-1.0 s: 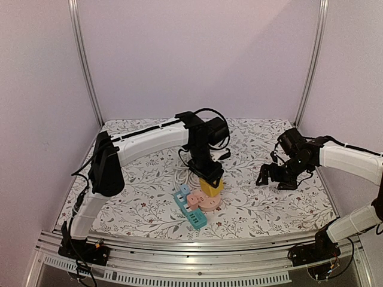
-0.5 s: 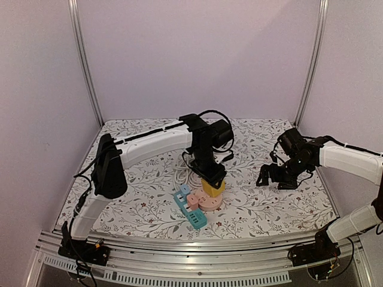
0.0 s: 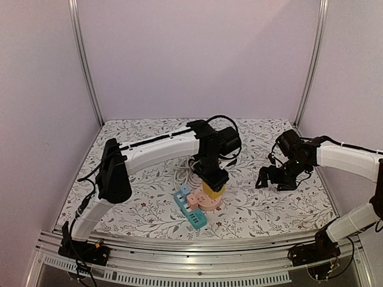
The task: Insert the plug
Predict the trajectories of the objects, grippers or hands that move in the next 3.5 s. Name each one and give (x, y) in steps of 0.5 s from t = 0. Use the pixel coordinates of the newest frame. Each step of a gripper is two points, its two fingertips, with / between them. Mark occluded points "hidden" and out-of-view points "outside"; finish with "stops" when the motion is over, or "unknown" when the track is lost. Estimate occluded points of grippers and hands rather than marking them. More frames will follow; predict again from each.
robot's left gripper: (207, 180)/(217, 190) (208, 179)/(219, 189) (208, 178)/(219, 187) (208, 178)/(223, 189) (210, 166)/(231, 178) (190, 114)/(215, 125) (141, 104)/(169, 114) (108, 110)/(137, 112)
robot's right gripper: (257, 186)/(277, 189) (255, 189)/(276, 192) (253, 187)/(274, 190) (251, 183)/(272, 185) (251, 180)/(272, 183) (252, 133)/(273, 137) (271, 102)/(289, 108) (273, 102)/(291, 109)

